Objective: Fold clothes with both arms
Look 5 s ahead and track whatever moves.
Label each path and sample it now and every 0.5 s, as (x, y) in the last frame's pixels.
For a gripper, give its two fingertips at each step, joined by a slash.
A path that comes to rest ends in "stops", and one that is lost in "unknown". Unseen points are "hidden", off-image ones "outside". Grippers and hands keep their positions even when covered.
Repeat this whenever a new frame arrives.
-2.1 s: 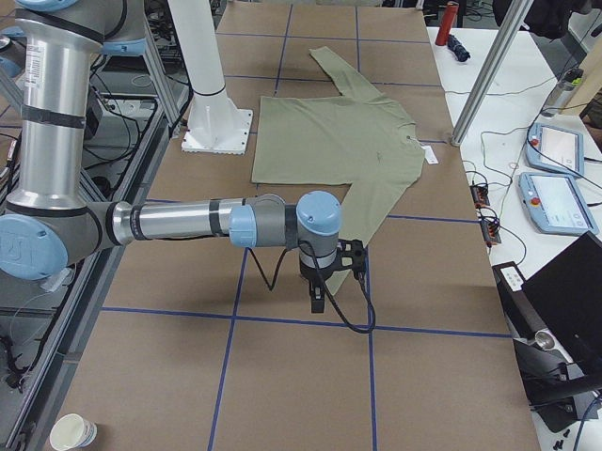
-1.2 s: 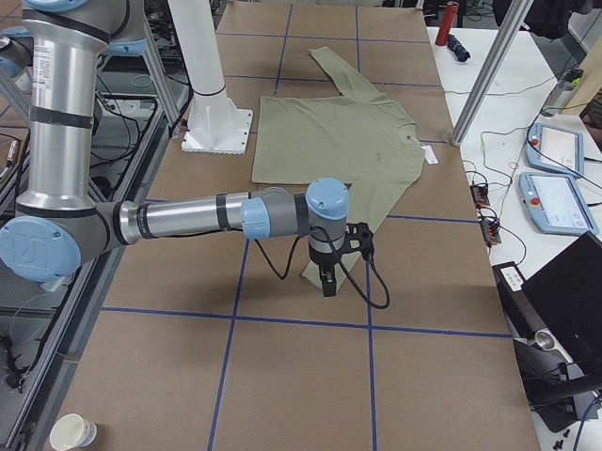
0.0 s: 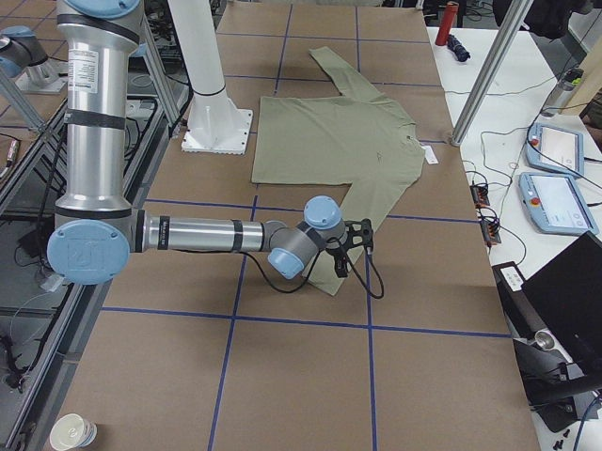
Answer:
robot's right gripper: (343, 244)/(345, 271) (336, 263)/(337, 288) (332, 272)/(332, 296) (332, 274)/(331, 298) (332, 276)/(331, 299) (332, 277)/(331, 298) (333, 282)/(332, 293) (334, 282)/(334, 282) (338, 260)/(338, 261) (351, 206)/(351, 206) (363, 139)/(363, 140)

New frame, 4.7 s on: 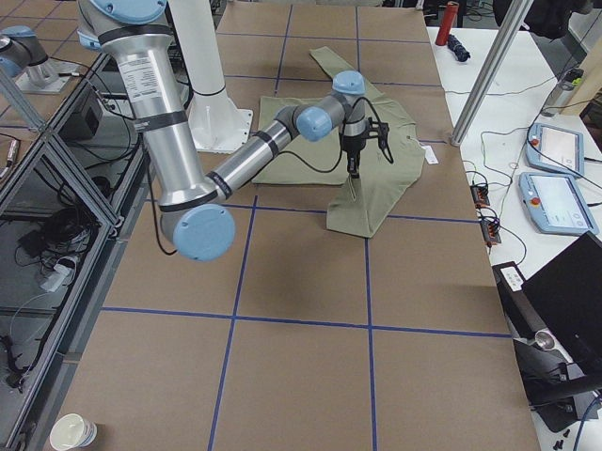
olive green long-sleeve shirt: (343, 147) (341, 141) (340, 136) stops
robot's left gripper: outside outside outside outside outside outside outside outside (344, 3)/(336, 9) (332, 20)/(323, 27) (326, 37)/(316, 44)
robot's right gripper: (356, 177)/(356, 177) (372, 116)/(372, 116) (379, 83)/(379, 83) (360, 82)/(360, 83) (357, 79)/(357, 79) (361, 74)/(359, 80) (380, 77)/(378, 89) (405, 112)/(408, 126) (394, 162)/(402, 181) (385, 175)/(393, 196) (385, 173)/(392, 194)

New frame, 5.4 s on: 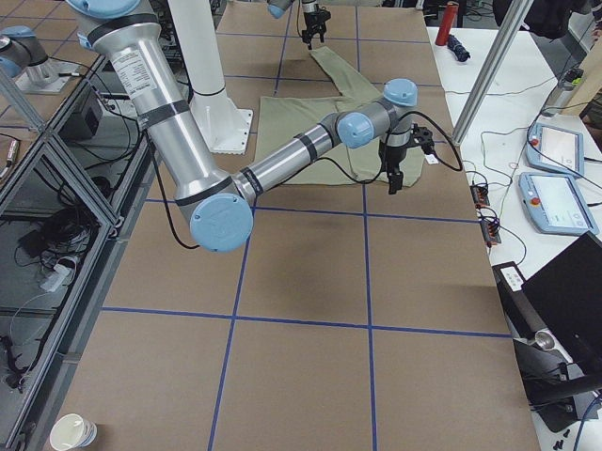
robot's left gripper: (321, 45)/(310, 52) (318, 48)/(307, 55) (315, 51)/(306, 56) (311, 52)/(311, 53) (316, 49)/(315, 49) (337, 38)/(337, 39) (365, 42)/(365, 42) (378, 79)/(377, 79) (357, 118)/(357, 118) (339, 136)/(337, 137) (340, 131)/(333, 137)
robot's right gripper: (384, 173)/(392, 194) (383, 171)/(391, 192) (383, 170)/(390, 191) (383, 169)/(390, 190) (378, 178)/(385, 199) (371, 202)/(381, 225) (370, 209)/(381, 233) (370, 209)/(381, 233) (371, 209)/(381, 233) (371, 210)/(381, 234) (374, 206)/(384, 230)

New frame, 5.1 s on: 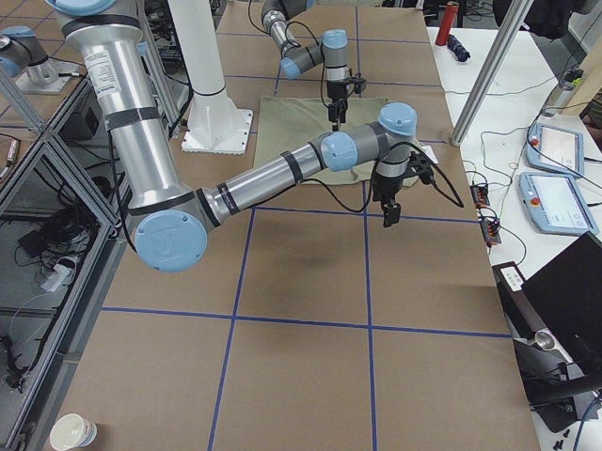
robot's left gripper: (343, 124)/(336, 132) (363, 90)/(356, 99) (380, 63)/(371, 70) (385, 52)/(375, 59) stops
robot's right gripper: (377, 201)/(387, 225) (380, 168)/(387, 189) (377, 141)/(381, 158) (366, 130)/(369, 142) (353, 132)/(356, 141) (348, 135)/(351, 141) (346, 140)/(348, 145) (346, 143)/(348, 147) (347, 144)/(348, 147) (351, 145)/(351, 145) (354, 157)/(354, 157)

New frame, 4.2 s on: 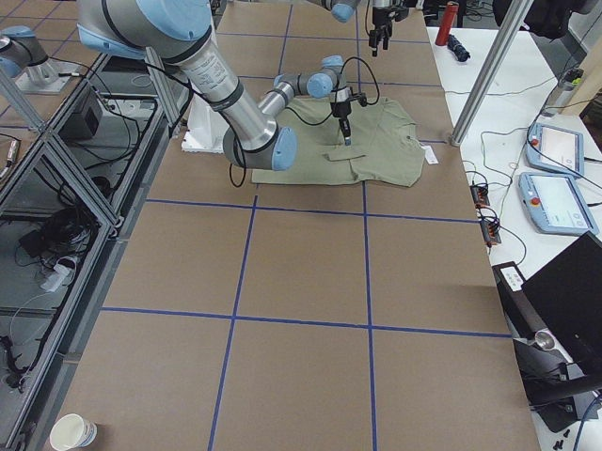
robot's left gripper: (384, 52)/(374, 58) (384, 52)/(374, 58) (384, 52)/(374, 58) (383, 51)/(373, 58) (379, 48)/(370, 54) (358, 41)/(351, 46) (326, 40)/(322, 44) (291, 63)/(291, 65) (271, 80)/(275, 82) (267, 90)/(271, 94) (266, 95)/(270, 100)
robot's right gripper: (348, 145)/(348, 145) (352, 147)/(352, 148) (356, 162)/(356, 162) (361, 167)/(362, 169) (360, 152)/(366, 162) (339, 144)/(340, 161) (307, 140)/(302, 160) (281, 148)/(273, 169) stops

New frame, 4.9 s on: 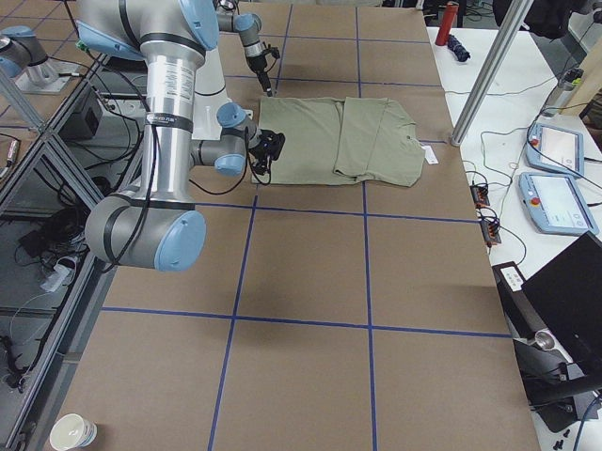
robot's right gripper: (278, 151)/(270, 172) (278, 151)/(270, 172) (278, 150)/(270, 171) (278, 150)/(270, 171) (278, 152)/(269, 173) (276, 160)/(265, 180) (270, 168)/(259, 186) (264, 169)/(255, 184) (262, 170)/(254, 183) (259, 174)/(253, 186) (258, 175)/(253, 185)

